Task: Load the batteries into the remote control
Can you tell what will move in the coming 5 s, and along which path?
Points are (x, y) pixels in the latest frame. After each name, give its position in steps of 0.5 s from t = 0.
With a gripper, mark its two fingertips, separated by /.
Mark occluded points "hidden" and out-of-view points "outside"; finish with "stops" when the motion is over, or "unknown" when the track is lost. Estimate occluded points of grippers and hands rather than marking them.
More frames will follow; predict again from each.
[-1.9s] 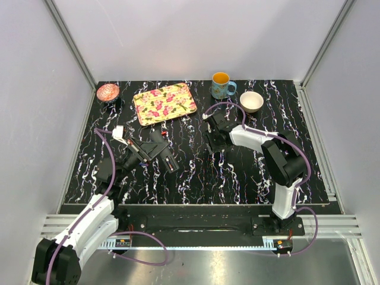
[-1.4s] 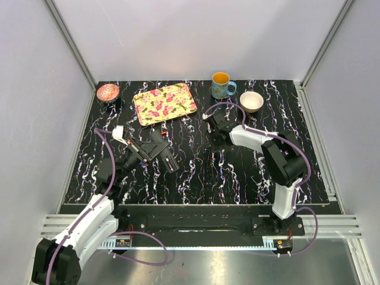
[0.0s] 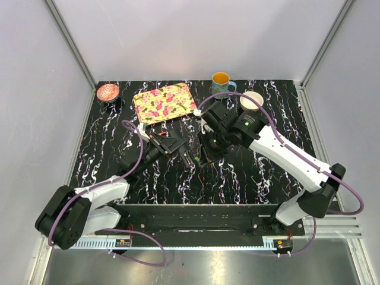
black remote control: (181, 148) (184, 149) (185, 151) (185, 153) (185, 153) (186, 153) (187, 154) (187, 154) (187, 152) stops
robot's left gripper: (185, 140)/(186, 139) (187, 140)/(188, 139) (187, 143)/(188, 142) (187, 146)/(187, 145) (188, 147)/(188, 145) (188, 147)/(188, 146) (188, 147)/(188, 146) (190, 148)/(190, 146) (191, 147)/(191, 146) (197, 146)/(197, 144) (196, 146)/(196, 144)
robot's right gripper: (202, 164)/(202, 164) (197, 166)/(197, 166) (198, 167)/(198, 167) (197, 166)/(197, 166) (198, 165)/(198, 165) (197, 164)/(201, 163) (194, 162)/(202, 158) (192, 158)/(202, 153) (202, 159)/(217, 150) (198, 165)/(209, 155) (197, 167)/(207, 156)

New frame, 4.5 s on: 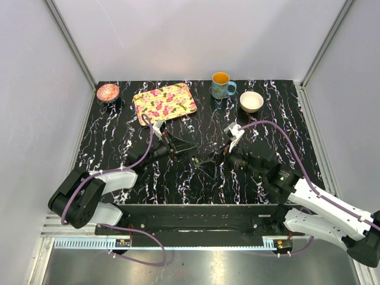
black remote control: (189, 151) (189, 151) (189, 151) (190, 151) (191, 151) (193, 155) (194, 157) (195, 159) (194, 159) (191, 159) (187, 161)
green battery: (197, 162) (196, 162) (196, 162) (196, 162) (197, 162) (198, 167) (199, 170) (199, 172) (198, 172) (196, 172) (193, 174)
robot's left gripper: (197, 146)/(197, 144) (196, 146)/(196, 144) (196, 146)/(196, 144) (197, 147)/(197, 145) (197, 146)/(196, 144) (199, 149)/(199, 147) (199, 150)/(199, 148) (200, 151)/(200, 150) (199, 151)/(199, 150) (197, 153)/(197, 151) (190, 154)/(191, 153)
robot's right gripper: (198, 165)/(208, 155) (197, 168)/(207, 157) (197, 168)/(206, 158) (198, 168)/(206, 159) (197, 167)/(204, 159) (197, 163)/(203, 157) (196, 163)/(201, 158) (196, 167)/(199, 164) (194, 168)/(201, 164) (215, 140)/(230, 141) (225, 153)/(240, 154)

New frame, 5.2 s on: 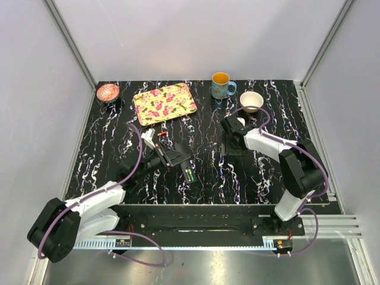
black remote control: (185, 163) (185, 163) (187, 160) (192, 154) (202, 151) (206, 150) stops
green battery: (191, 175) (192, 175) (193, 172) (198, 165) (208, 162) hidden hidden hidden hidden hidden hidden
black battery cover: (234, 153) (234, 153) (233, 152) (231, 149) (220, 162) (215, 163) stops
robot's left gripper: (189, 156)/(189, 155) (190, 156)/(190, 155) (190, 156)/(191, 155) (196, 147)/(196, 146) (205, 145)/(206, 144) (211, 146)/(211, 144) stops
robot's right gripper: (226, 154)/(238, 155) (225, 157)/(237, 157) (229, 157)/(235, 157) (226, 144)/(234, 143) (217, 160)/(225, 158) (212, 164)/(219, 162) stops

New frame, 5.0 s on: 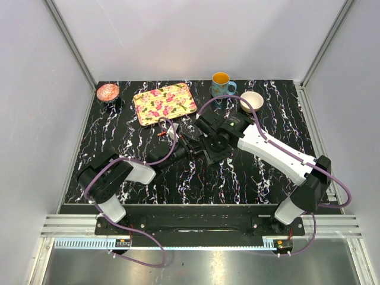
black remote control: (207, 150) (207, 150) (208, 150) (210, 152) (212, 153) (213, 153) (213, 153) (206, 148) (194, 145) (187, 145) (195, 147)
robot's left gripper: (212, 146)/(213, 145) (213, 147)/(213, 145) (214, 148)/(214, 147) (215, 149)/(215, 147) (217, 148)/(217, 147) (217, 148)/(218, 146) (218, 149)/(219, 147) (214, 146)/(214, 145) (189, 131)/(192, 131) (186, 137)/(188, 137) (190, 142)/(195, 142)
robot's right gripper: (210, 163)/(218, 160) (210, 163)/(218, 160) (212, 164)/(219, 161) (213, 164)/(220, 161) (214, 164)/(221, 161) (214, 162)/(222, 158) (211, 159)/(222, 155) (210, 144)/(225, 139) (241, 148)/(258, 148) (241, 146)/(258, 147) (245, 145)/(262, 146)

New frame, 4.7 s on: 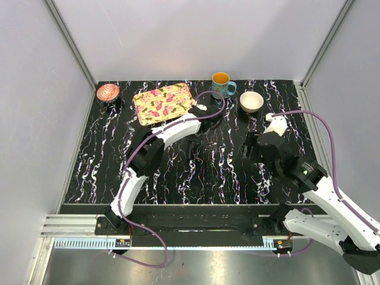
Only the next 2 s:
black remote control: (190, 147) (196, 147) (200, 148) stops
robot's left gripper: (187, 139)/(190, 140) (189, 140)/(199, 142) (196, 139)/(206, 140) (195, 146)/(207, 148) (143, 130)/(165, 126)

